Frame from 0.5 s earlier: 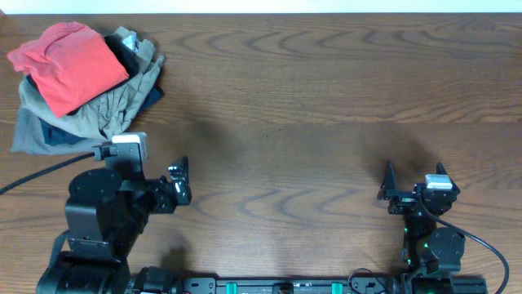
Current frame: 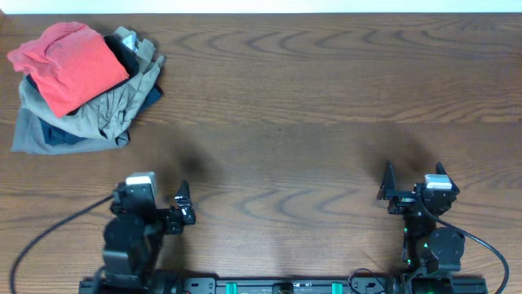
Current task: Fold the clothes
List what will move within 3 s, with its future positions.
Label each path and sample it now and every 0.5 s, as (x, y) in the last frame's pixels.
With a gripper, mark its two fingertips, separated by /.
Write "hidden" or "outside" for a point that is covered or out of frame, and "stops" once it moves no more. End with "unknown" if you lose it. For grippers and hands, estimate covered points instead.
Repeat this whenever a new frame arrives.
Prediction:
robot's left gripper: (139, 179)/(181, 177) (132, 166)/(173, 160) stops

